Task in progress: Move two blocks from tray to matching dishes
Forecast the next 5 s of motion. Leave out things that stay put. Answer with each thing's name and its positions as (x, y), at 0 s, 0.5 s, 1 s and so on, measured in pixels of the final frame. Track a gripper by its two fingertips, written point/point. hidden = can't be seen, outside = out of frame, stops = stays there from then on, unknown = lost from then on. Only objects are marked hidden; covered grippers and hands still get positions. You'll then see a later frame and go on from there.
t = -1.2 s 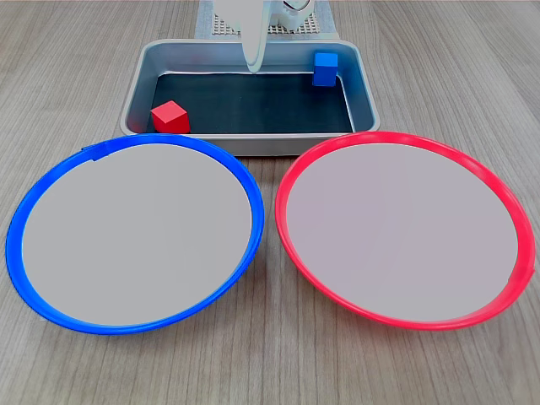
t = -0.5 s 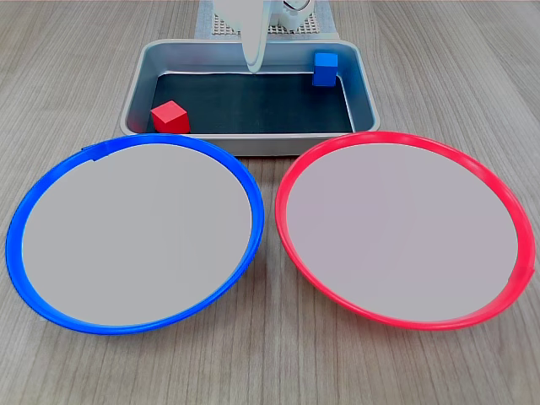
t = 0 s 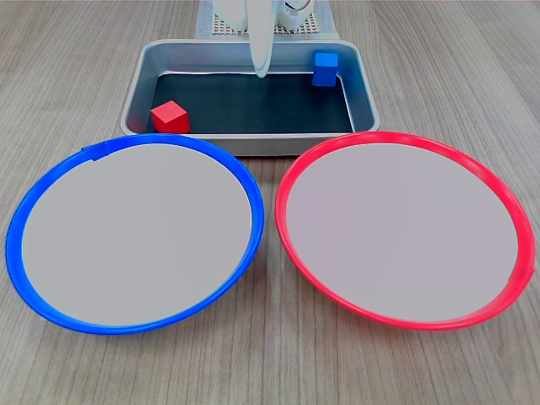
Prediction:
red cube: (170, 118) (171, 118) (171, 118) (201, 117) (227, 116) (230, 116) (272, 98) (338, 132) (402, 258) stops
white robot gripper: (260, 69)/(262, 76) (215, 89)/(230, 81) (170, 108)/(198, 86) (163, 114)/(182, 100) (188, 118)/(195, 98) (224, 127)/(211, 101) (285, 117)/(256, 92) (344, 118)/(313, 98) (381, 155)/(348, 152) (316, 59)/(276, 51) (327, 60)/(287, 56)

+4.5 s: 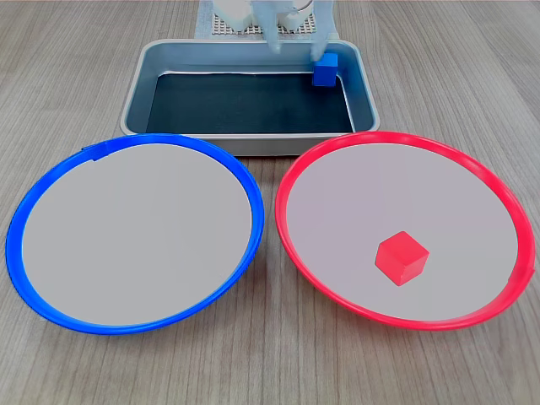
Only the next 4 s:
blue cube: (325, 69) (324, 69) (322, 69) (301, 67) (280, 65) (163, 215) (148, 251) stops
white robot gripper: (316, 59)/(276, 51) (327, 60)/(287, 56) (339, 62)/(298, 61) (316, 64)/(283, 56) (294, 66)/(267, 51) (169, 175)/(173, 154) (169, 87)/(172, 78) (209, 75)/(212, 73) (250, 62)/(252, 69)

